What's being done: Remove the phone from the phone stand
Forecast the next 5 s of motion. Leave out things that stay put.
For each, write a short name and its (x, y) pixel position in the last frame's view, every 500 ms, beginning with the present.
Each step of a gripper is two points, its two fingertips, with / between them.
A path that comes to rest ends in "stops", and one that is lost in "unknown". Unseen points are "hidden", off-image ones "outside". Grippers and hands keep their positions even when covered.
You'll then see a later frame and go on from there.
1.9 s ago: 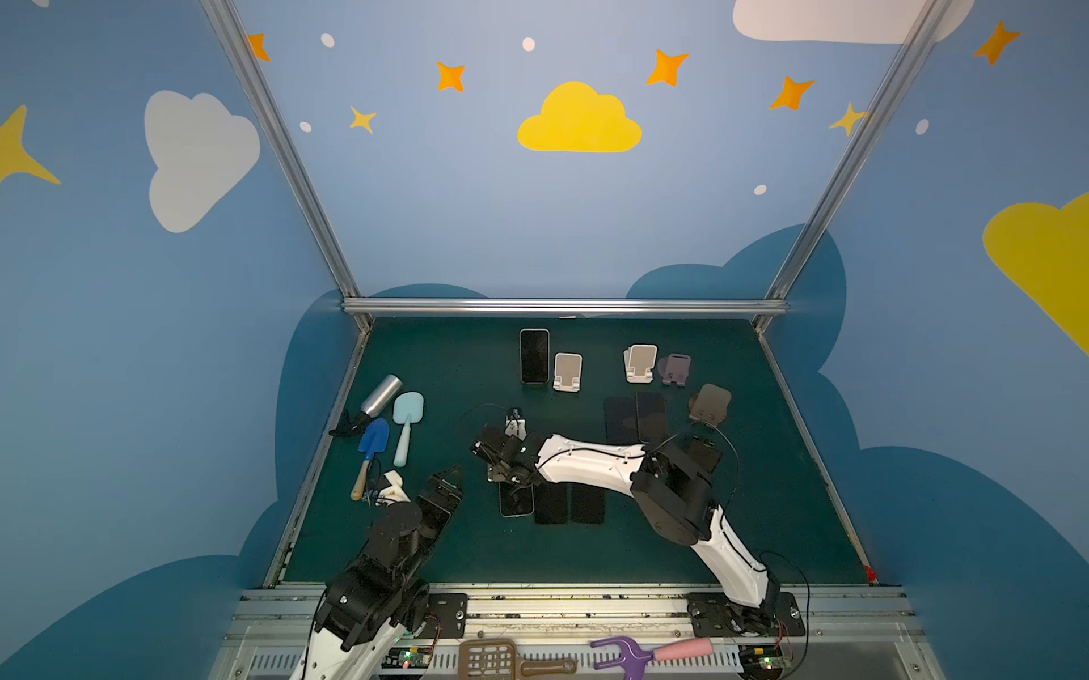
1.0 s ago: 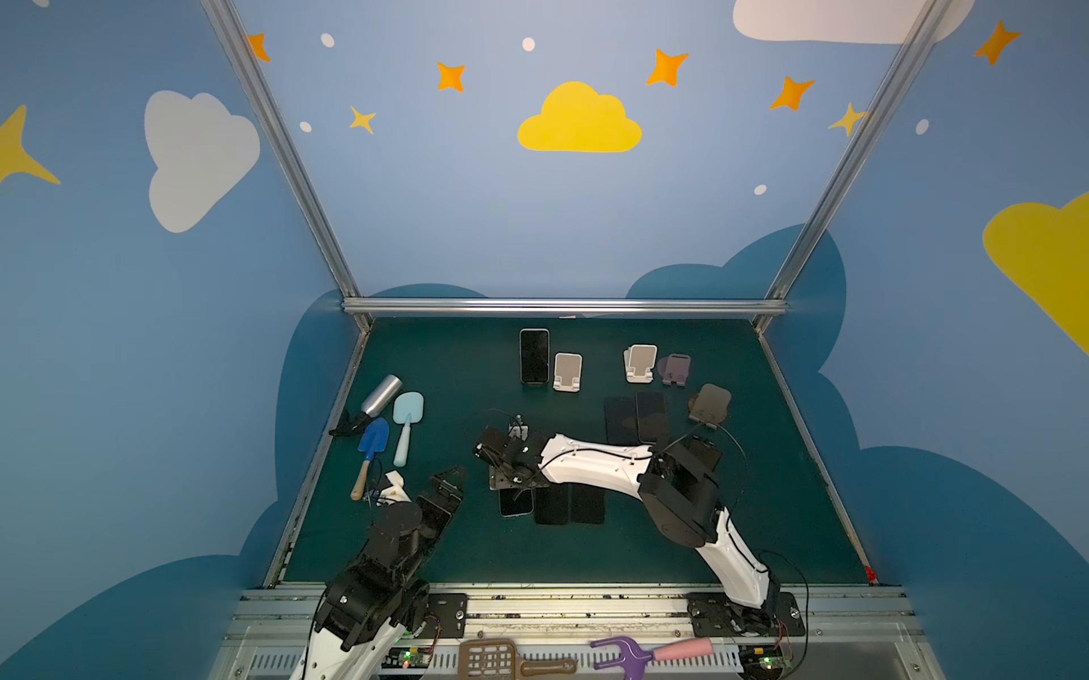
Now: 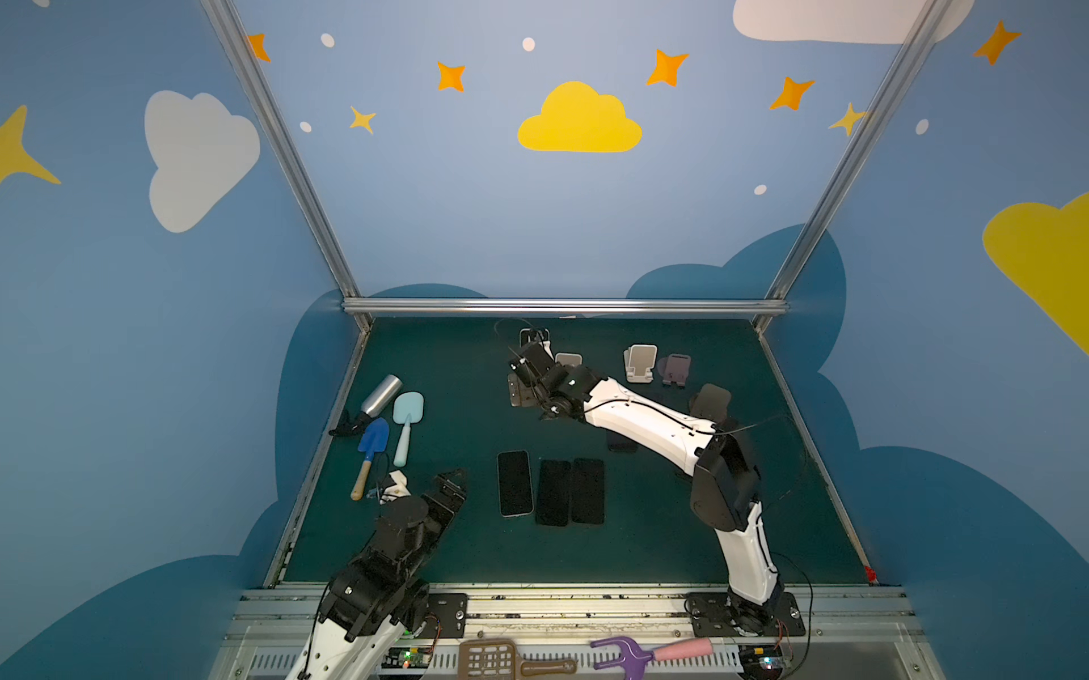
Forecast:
right gripper: (512, 403)/(553, 403) (517, 372)/(555, 372) (517, 355)/(554, 355) (513, 355)/(552, 355) (513, 357)/(552, 357) stops

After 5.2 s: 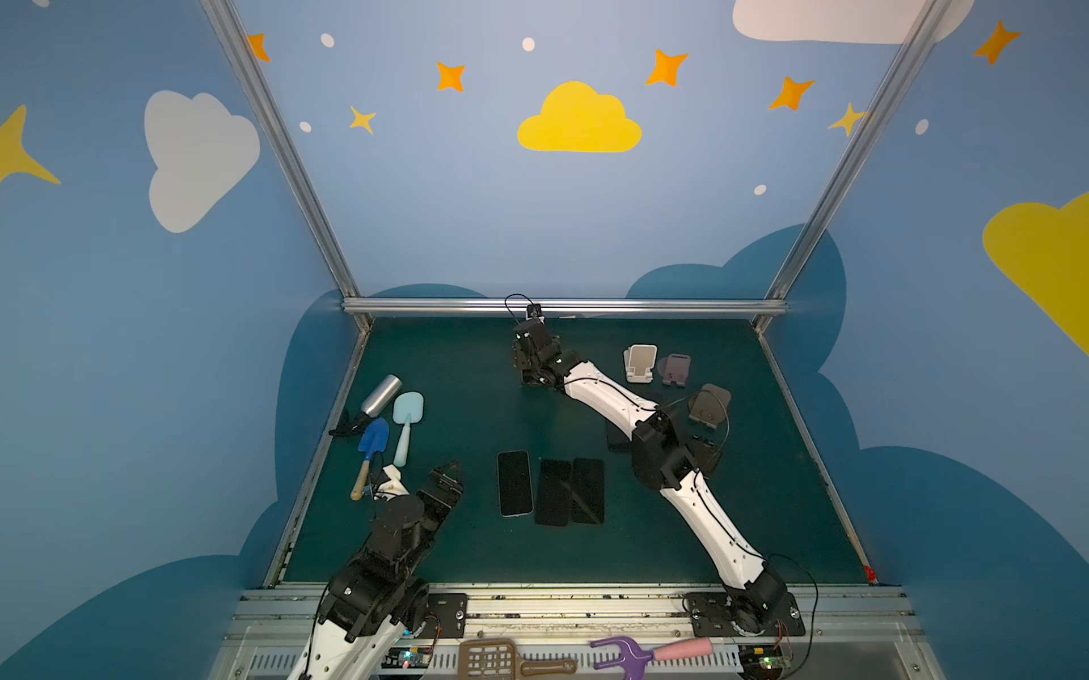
silver-edged black phone: (534, 357) (534, 357) (533, 355) (534, 362) (565, 384) (609, 425) (633, 460) (643, 486) (634, 495) stops
left gripper: (441, 466)/(463, 479) (441, 466)/(463, 479) (441, 462)/(463, 476) (446, 457)/(468, 471) (456, 449)/(476, 464) (460, 445)/(482, 461) (467, 445)/(487, 461) (488, 441)/(507, 459) stops
right gripper: (517, 364)/(550, 364) (519, 365)/(550, 365) (517, 364)/(548, 364) (517, 371)/(551, 371) (548, 394)/(582, 393) (590, 431)/(626, 428) (614, 466)/(652, 464) (626, 488)/(662, 488) (616, 491)/(654, 491) stops

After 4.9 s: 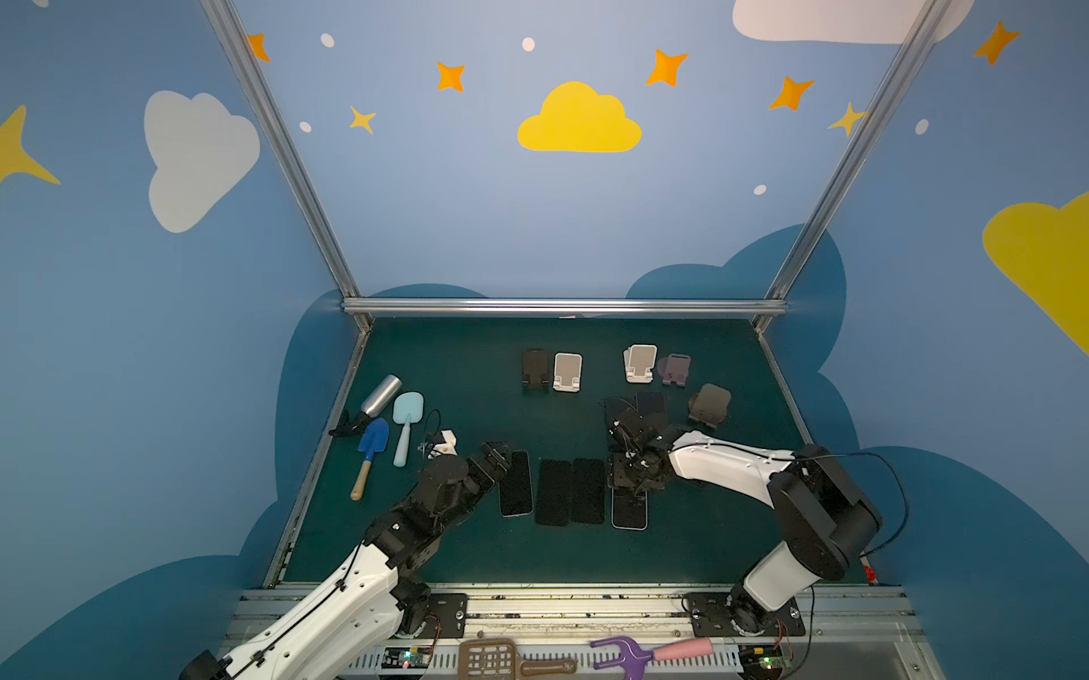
black phone stand: hidden hidden hidden hidden (698, 461) (697, 461) (674, 441) (633, 425) (589, 420) (553, 416) (553, 416)
left gripper: (492, 442)/(511, 461) (487, 444)/(505, 462) (488, 445)/(507, 464) (489, 445)/(507, 464) (490, 444)/(508, 463) (489, 444)/(508, 462) (487, 445)/(506, 462) (484, 445)/(503, 462) (479, 444)/(499, 460) (472, 437)/(491, 454) (456, 405)/(473, 430)
right gripper: (611, 486)/(650, 486) (607, 486)/(652, 486) (626, 475)/(669, 478) (665, 464)/(704, 476) (670, 454)/(710, 469) (675, 454)/(712, 467) (657, 440)/(691, 448) (615, 427)/(650, 431) (568, 421)/(606, 423) (545, 420)/(583, 420) (616, 439)/(647, 435)

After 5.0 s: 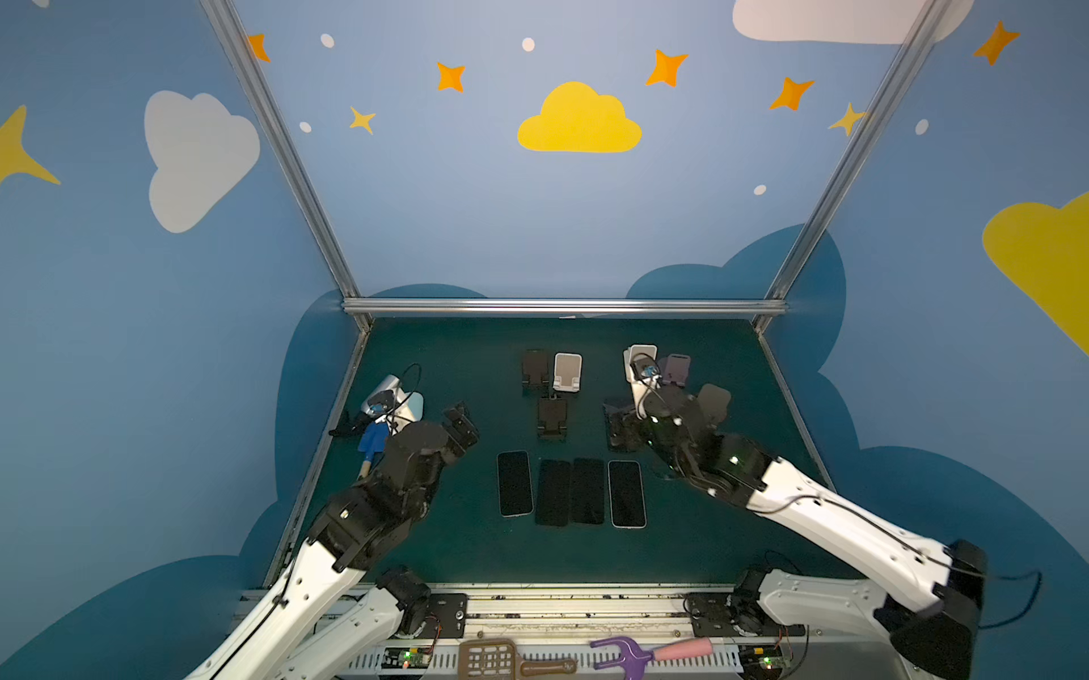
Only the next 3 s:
left gripper: (456, 405)/(473, 430) (445, 416)/(464, 433) (436, 421)/(455, 432) (438, 410)/(452, 422) stops
right gripper: (616, 439)/(647, 435) (660, 430)/(683, 436) (696, 422)/(710, 436) (694, 418)/(705, 434) (692, 419)/(702, 437) stops

